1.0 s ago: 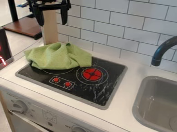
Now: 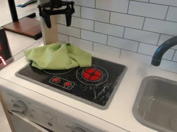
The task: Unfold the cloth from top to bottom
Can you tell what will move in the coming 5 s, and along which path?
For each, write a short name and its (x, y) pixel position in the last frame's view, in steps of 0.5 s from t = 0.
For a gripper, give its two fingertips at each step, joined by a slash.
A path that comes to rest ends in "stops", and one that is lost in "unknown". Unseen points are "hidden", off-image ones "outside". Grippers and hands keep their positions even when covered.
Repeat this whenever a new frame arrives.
green cloth: (59, 56) (59, 56) (59, 57) (59, 57) (59, 57) (59, 56) (59, 55) (57, 59) (54, 64) (51, 69) (50, 70)
black robot gripper: (50, 28)/(69, 26) (45, 33)/(63, 32) (43, 39)/(59, 38) (45, 45)/(57, 45) (48, 48)/(54, 48) (50, 43)/(55, 43) (51, 39)/(56, 39) (48, 48)/(55, 48) (42, 65)/(49, 64) (34, 83)/(43, 83) (35, 67)/(52, 67)

